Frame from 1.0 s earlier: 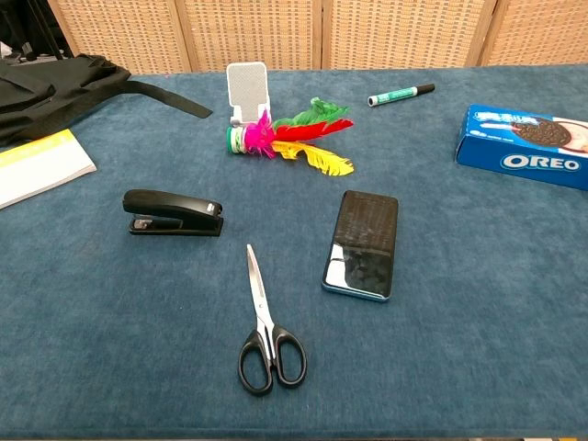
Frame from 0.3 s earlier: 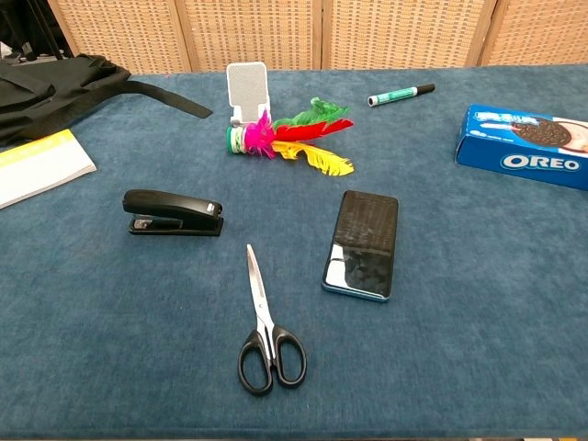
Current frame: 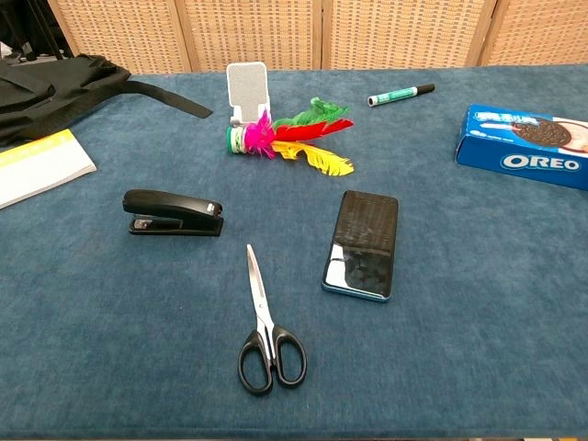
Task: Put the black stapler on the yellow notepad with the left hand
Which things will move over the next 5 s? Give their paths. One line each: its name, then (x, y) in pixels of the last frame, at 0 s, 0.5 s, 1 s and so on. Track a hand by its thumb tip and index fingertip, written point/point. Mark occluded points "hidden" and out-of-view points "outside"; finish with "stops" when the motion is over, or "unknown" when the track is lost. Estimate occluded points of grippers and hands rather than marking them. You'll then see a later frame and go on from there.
black stapler: (173, 213) (173, 213) (173, 213) (173, 213) (173, 213) (173, 213) (173, 215) (171, 219) (173, 207) (140, 178) (84, 152)
left robot hand: outside outside (0, 225)/(38, 148) (76, 232)/(118, 167) (116, 229)/(153, 179) (143, 231)/(176, 191) (160, 235)/(188, 199) (164, 230)/(187, 205) (168, 213)/(188, 195) (137, 184)/(158, 166) (82, 157)/(103, 139)

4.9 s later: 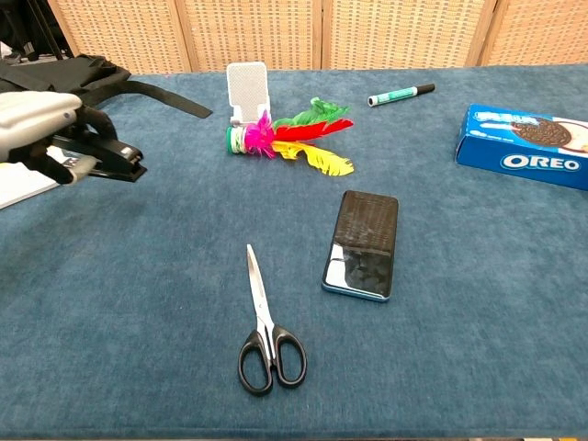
black stapler: (95, 154) (40, 141) (13, 141) (9, 151) (5, 164) (4, 176) stops
left robot hand: (94, 160)/(115, 141) (37, 145)/(57, 127) (0, 139)/(14, 120) outside outside outside outside outside outside outside outside

